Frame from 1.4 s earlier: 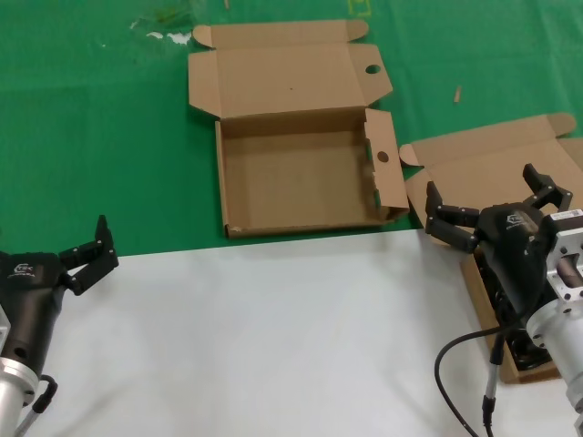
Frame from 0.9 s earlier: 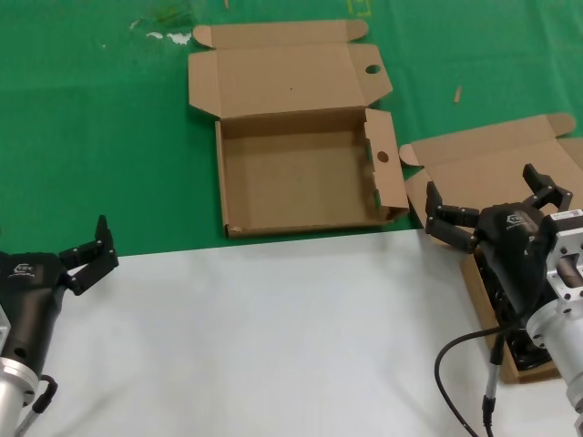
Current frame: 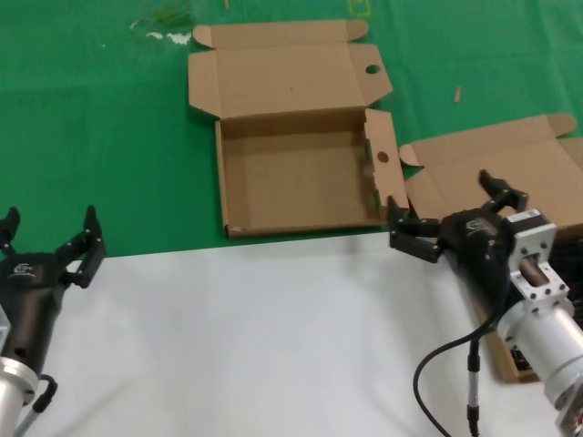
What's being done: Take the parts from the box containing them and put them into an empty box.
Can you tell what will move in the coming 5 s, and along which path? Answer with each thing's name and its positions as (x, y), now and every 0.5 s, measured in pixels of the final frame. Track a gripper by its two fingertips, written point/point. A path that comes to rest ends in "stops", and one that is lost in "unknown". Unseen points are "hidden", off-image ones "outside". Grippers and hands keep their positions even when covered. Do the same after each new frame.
black coiled power cable: (552, 306) (552, 306) (552, 306) (552, 306) (552, 306) (549, 303) (539, 289) (470, 230) (335, 162) (277, 143) (268, 163)
robot's left gripper: (6, 212)/(83, 211) (29, 206)/(65, 205) (42, 204)/(53, 204) stops
robot's right gripper: (387, 201)/(475, 174) (355, 273)/(405, 190) (478, 367)/(460, 264) outside/(542, 297) outside/(557, 287) (568, 334)/(552, 283) (549, 311)/(543, 289) (479, 239)/(476, 228) (325, 162)/(323, 152) (275, 147)/(273, 137) (271, 151)/(266, 122)

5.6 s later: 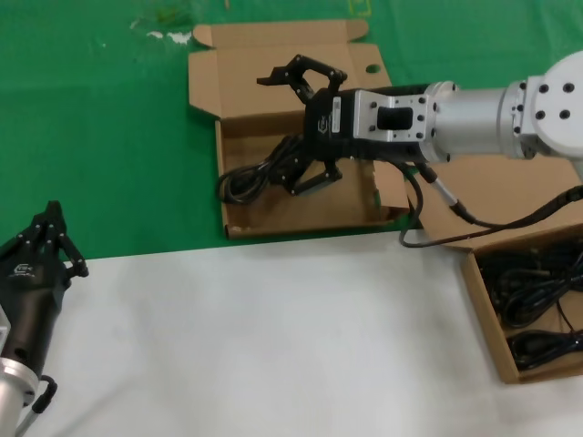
robot's left gripper: (44, 204)/(51, 204) (38, 204)/(56, 204) (25, 207)/(68, 206) (0, 214)/(87, 213) outside/(94, 217) stops
robot's right gripper: (260, 166)/(262, 95) (254, 174)/(272, 79) (258, 166)/(303, 74) (288, 158)/(355, 85) (341, 161)/(424, 112) (411, 181)/(502, 157) (430, 189)/(523, 172) stops

